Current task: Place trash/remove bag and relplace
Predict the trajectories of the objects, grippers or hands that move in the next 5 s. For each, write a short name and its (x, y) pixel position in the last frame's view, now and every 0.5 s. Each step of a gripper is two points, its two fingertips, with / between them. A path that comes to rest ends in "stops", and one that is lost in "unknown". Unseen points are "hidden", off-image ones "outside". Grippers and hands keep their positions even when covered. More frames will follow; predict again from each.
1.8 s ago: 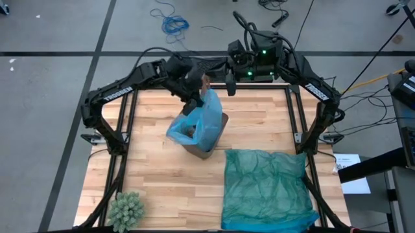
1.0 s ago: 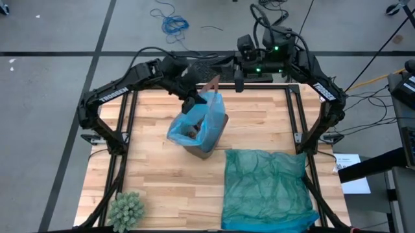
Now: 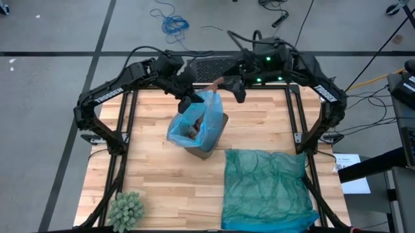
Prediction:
robot's left gripper: (203, 101)/(203, 101) (203, 101)/(203, 101) (204, 104)/(204, 104) (207, 109)/(207, 109) (209, 103)/(209, 104) (203, 101)/(204, 108) (192, 91)/(193, 100) (155, 137)/(154, 142) (165, 138)/(165, 141) (174, 139)/(175, 142) (174, 142)/(174, 146)
robot's right gripper: (217, 85)/(222, 75) (211, 80)/(211, 80) (207, 74)/(207, 74) (206, 70)/(206, 70) (207, 69)/(207, 67) (205, 71)/(209, 61) (214, 66)/(217, 53) stops

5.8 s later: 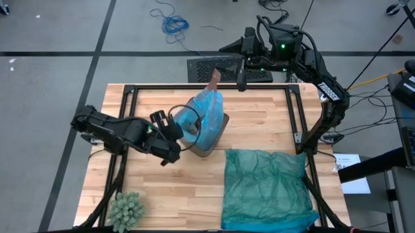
robot's left gripper: (177, 133)/(177, 133) (173, 139)/(173, 139) (178, 156)/(178, 156) (173, 141)/(173, 141) (172, 138)/(172, 138) (166, 147)/(166, 147) (170, 142)/(170, 142) (178, 145)/(178, 146) (172, 140)/(172, 143) (174, 134)/(175, 138) (175, 133)/(175, 133)

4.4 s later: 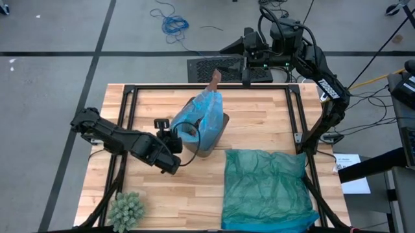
robot's left gripper: (174, 135)/(174, 138) (173, 134)/(173, 134) (176, 124)/(176, 124) (171, 112)/(171, 112) (175, 100)/(175, 100) (176, 101)/(176, 101) (177, 100)/(177, 100) (178, 93)/(178, 93) (170, 80)/(170, 80) (157, 67)/(157, 67) (146, 59)/(146, 59)
robot's right gripper: (218, 66)/(220, 53) (218, 66)/(220, 53) (218, 66)/(220, 52) (220, 79)/(218, 65) (198, 101)/(194, 86) (186, 111)/(182, 96) (180, 113)/(177, 99) (177, 109)/(176, 98) (179, 102)/(179, 102) (182, 108)/(182, 108) (180, 101)/(180, 101)

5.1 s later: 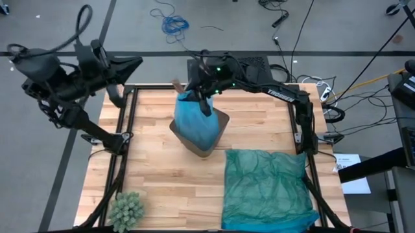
blue trash bag: (196, 115) (196, 100) (199, 95) (200, 94) (203, 91) (186, 75) (171, 66) (163, 68) (158, 76) (164, 93) (163, 96)
robot's left gripper: (142, 57)/(142, 57) (142, 68)/(142, 68) (155, 59)/(159, 63) (188, 62)/(197, 70) (196, 55)/(201, 59) (177, 34)/(177, 34) (161, 33)/(161, 33) (143, 38)/(143, 38) (161, 56)/(161, 56) (152, 75)/(152, 75) (140, 78)/(140, 78)
robot's right gripper: (179, 98)/(179, 98) (189, 64)/(189, 64) (196, 51)/(196, 51) (197, 52)/(197, 52) (198, 53)/(198, 53) (201, 50)/(199, 45) (204, 35)/(203, 25) (209, 24)/(209, 14) (212, 26)/(212, 15) (213, 29)/(213, 19) (212, 30)/(212, 21)

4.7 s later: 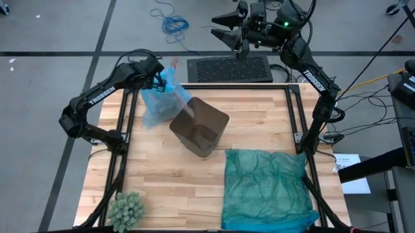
blue trash bag: (165, 96) (161, 95) (161, 96) (162, 96) (162, 97) (162, 97) (160, 98) (158, 98) (158, 99) (154, 100) (150, 100)
robot's left gripper: (148, 81)/(148, 81) (135, 76)/(135, 76) (135, 78)/(139, 79) (137, 72)/(144, 74) (159, 69)/(159, 69) (168, 88)/(168, 88) (160, 95)/(160, 95) (159, 90)/(159, 90) (165, 81)/(165, 81) (178, 95)/(178, 95) (165, 95)/(165, 95)
robot's right gripper: (213, 29)/(213, 19) (212, 30)/(212, 21) (212, 30)/(212, 21) (212, 30)/(212, 21) (212, 26)/(212, 24) (212, 26)/(212, 26) (211, 28)/(211, 28) stops

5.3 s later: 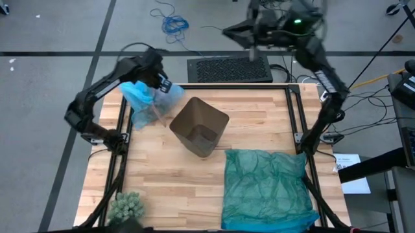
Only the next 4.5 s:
robot's left gripper: (160, 84)/(160, 84) (144, 71)/(144, 71) (131, 64)/(131, 64) (130, 56)/(130, 56) (147, 45)/(147, 45) (201, 104)/(201, 104) (176, 134)/(176, 134) (169, 147)/(169, 147) (168, 156)/(168, 156) (166, 160)/(166, 160)
robot's right gripper: (222, 31)/(222, 31) (242, 65)/(242, 65) (245, 120)/(245, 120) (251, 147)/(251, 147) (241, 163)/(241, 163) (237, 167)/(237, 167) (248, 165)/(248, 165) (259, 185)/(259, 185) (262, 209)/(262, 209) (262, 213)/(262, 210)

